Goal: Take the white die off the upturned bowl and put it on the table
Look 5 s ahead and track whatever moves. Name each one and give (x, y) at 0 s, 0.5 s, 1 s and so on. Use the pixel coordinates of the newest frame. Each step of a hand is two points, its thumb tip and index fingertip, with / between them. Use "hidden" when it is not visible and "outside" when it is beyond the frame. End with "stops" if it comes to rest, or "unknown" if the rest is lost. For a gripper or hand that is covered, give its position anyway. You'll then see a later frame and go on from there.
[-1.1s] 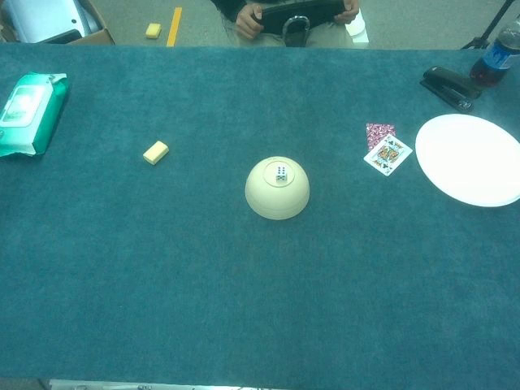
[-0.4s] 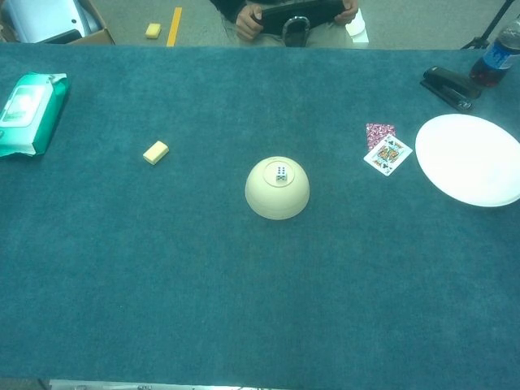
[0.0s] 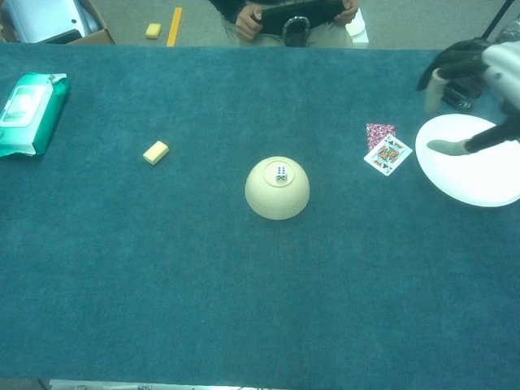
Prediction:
white die: (281, 173) (281, 173) (281, 173) (281, 173) (279, 172) (276, 168) (283, 152) (289, 145) (241, 151) (201, 259) (199, 281)
robot hand: (428, 145)/(431, 115) (339, 155)/(335, 131) (308, 166)/(300, 143) (291, 176)/(283, 157) (284, 178)/(276, 160) (280, 175)/(274, 161) (286, 159)/(280, 144) (297, 142)/(290, 116) (278, 95)/(258, 23) (305, 89)/(282, 12) (423, 89)/(410, 11)

